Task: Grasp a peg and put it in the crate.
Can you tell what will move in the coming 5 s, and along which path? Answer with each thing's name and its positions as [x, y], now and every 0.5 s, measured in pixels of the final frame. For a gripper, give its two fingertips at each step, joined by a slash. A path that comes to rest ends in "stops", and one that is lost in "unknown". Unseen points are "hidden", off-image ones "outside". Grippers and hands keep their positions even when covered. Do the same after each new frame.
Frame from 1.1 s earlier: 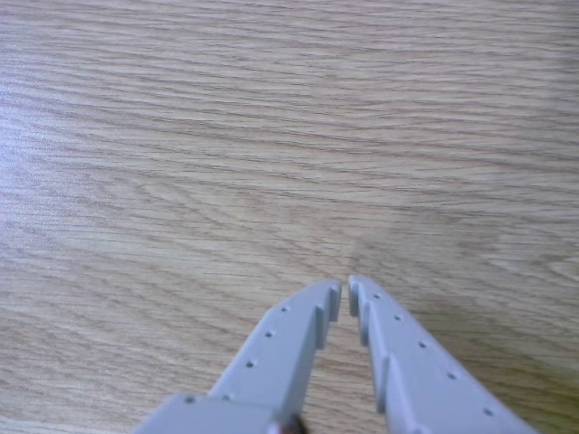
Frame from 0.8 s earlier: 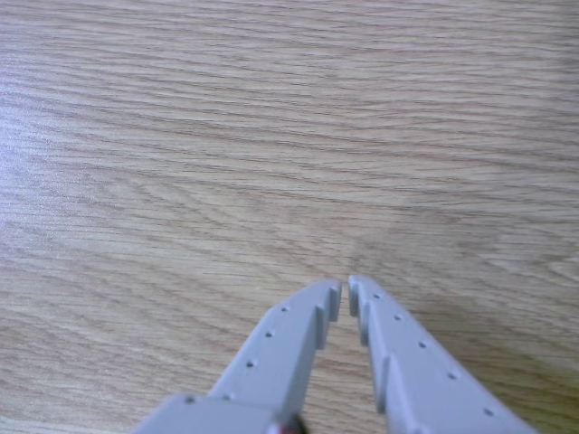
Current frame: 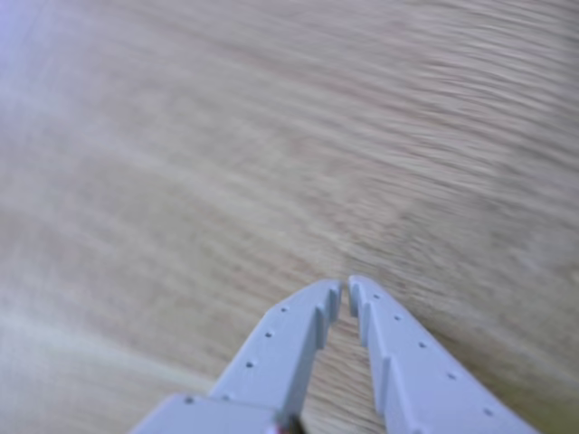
blue clothes peg: hidden [215, 0] [235, 50] [271, 144] [308, 237] [314, 270] [323, 274] [333, 273] [333, 273] [333, 274] [336, 298]
white robot gripper: [337, 283]/[352, 278] [337, 285]/[352, 281] [319, 286]/[351, 283] [285, 283]/[351, 282] [251, 280]/[351, 281] [261, 279]/[352, 281] [293, 280]/[353, 280] [310, 280]/[355, 279] [310, 281]/[355, 280] [310, 281]/[355, 280] [317, 282]/[354, 280]

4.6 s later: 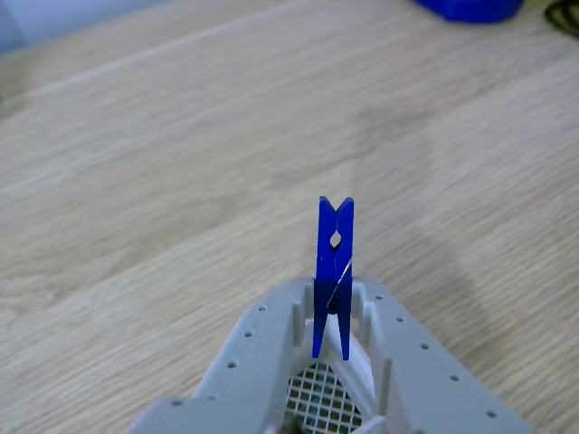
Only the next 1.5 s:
blue clothes peg: [333, 274] [337, 307] [342, 340] [346, 367]
white robot gripper: [310, 281]/[355, 280] [320, 282]/[354, 280] [330, 282]/[353, 279] [337, 283]/[352, 278]

